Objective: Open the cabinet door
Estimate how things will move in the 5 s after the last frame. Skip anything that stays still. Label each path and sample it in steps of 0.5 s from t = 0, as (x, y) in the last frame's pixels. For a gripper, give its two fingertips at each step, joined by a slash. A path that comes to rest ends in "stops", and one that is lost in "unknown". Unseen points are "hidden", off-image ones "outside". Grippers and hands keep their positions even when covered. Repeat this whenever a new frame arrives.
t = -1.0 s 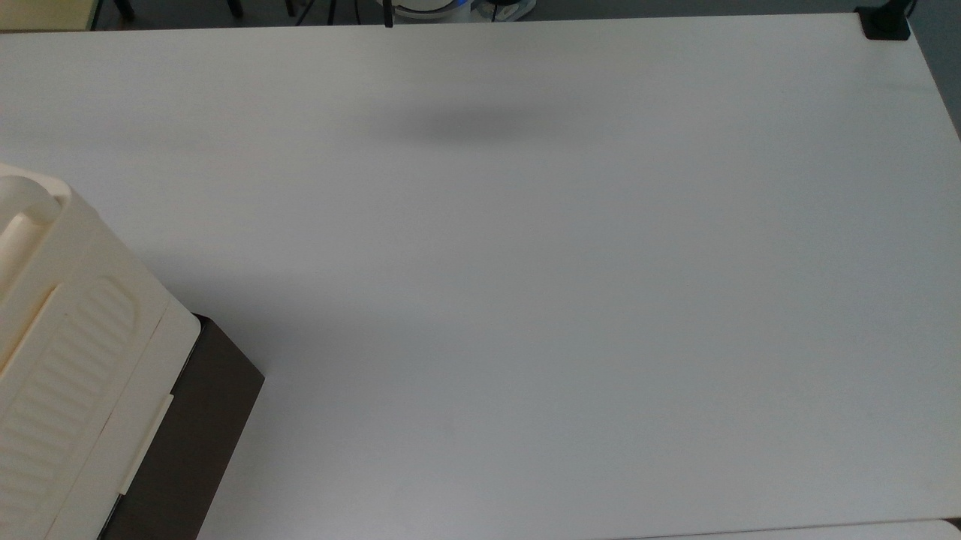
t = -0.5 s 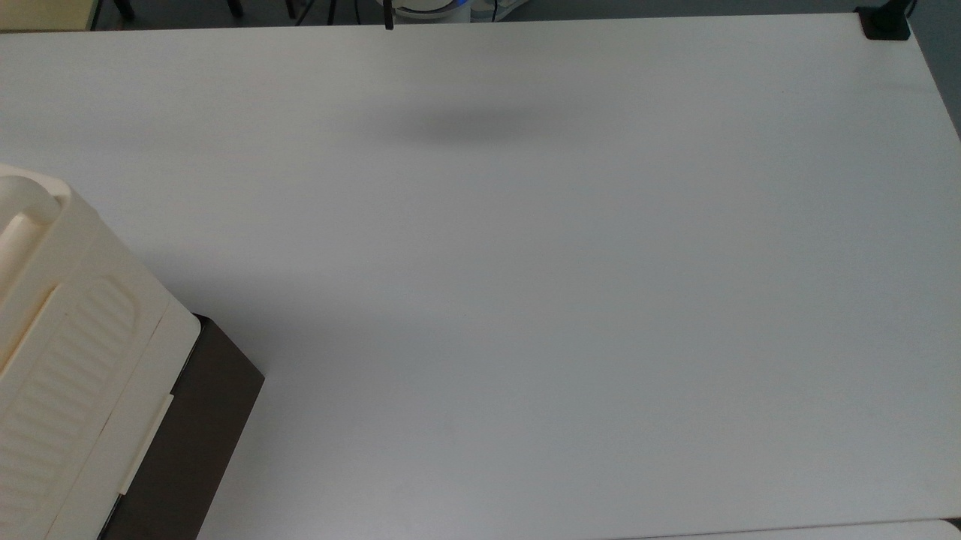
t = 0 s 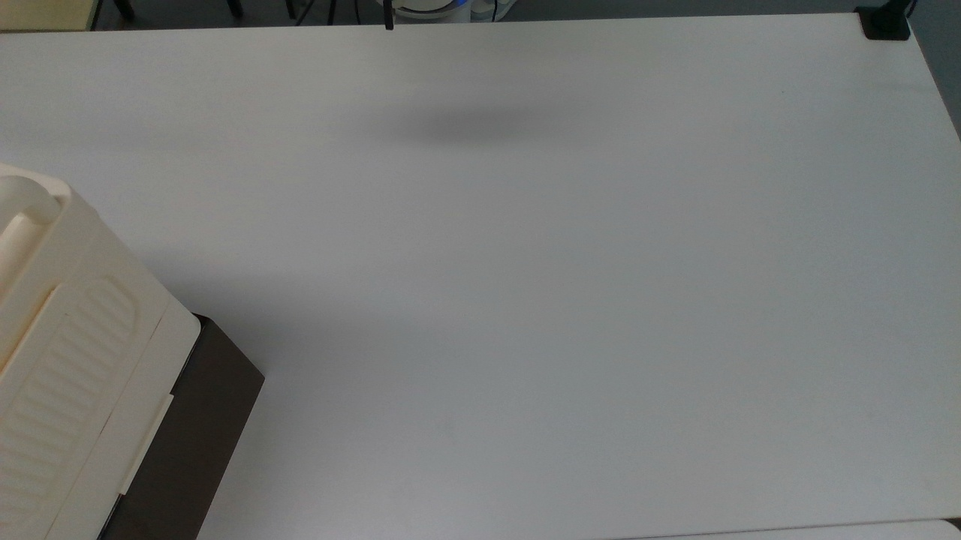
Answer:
gripper: (303, 21)/(390, 29) (294, 22)/(382, 28) (261, 41)/(353, 41) (211, 75)/(301, 80) (197, 113)/(255, 117) (163, 135)/(216, 142) (126, 177)/(177, 188) (77, 207)/(128, 221) (65, 222)/(111, 236) (75, 228)/(89, 232) (80, 219)/(94, 223)

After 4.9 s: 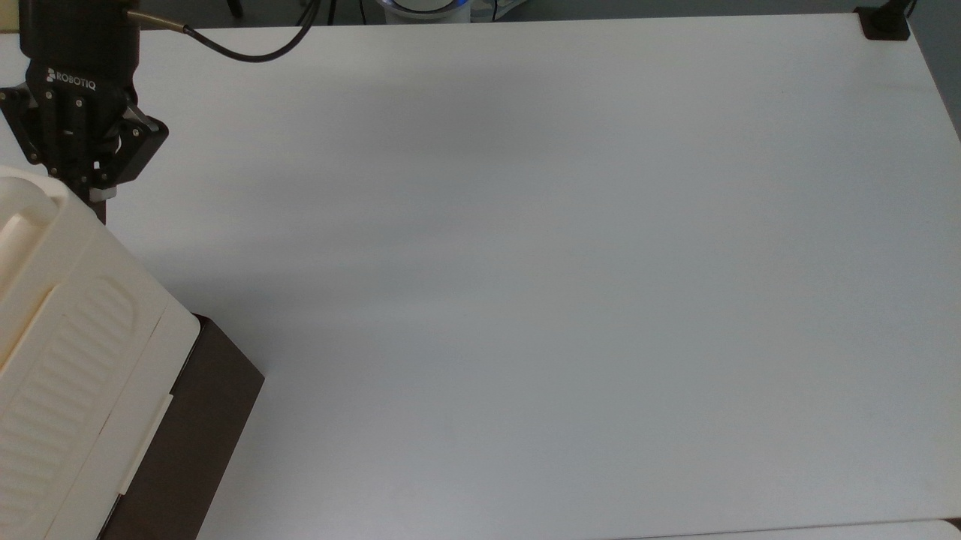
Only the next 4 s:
cream plastic cabinet door: hidden (45, 195) (49, 156) (37, 111) (20, 72) (4, 46) (2, 30) hidden hidden
gripper: (74, 225)/(89, 230) (101, 178)/(116, 182) (113, 121)/(128, 124) (77, 38)/(111, 44) outside/(82, 12) outside outside outside (327, 10)/(413, 10)

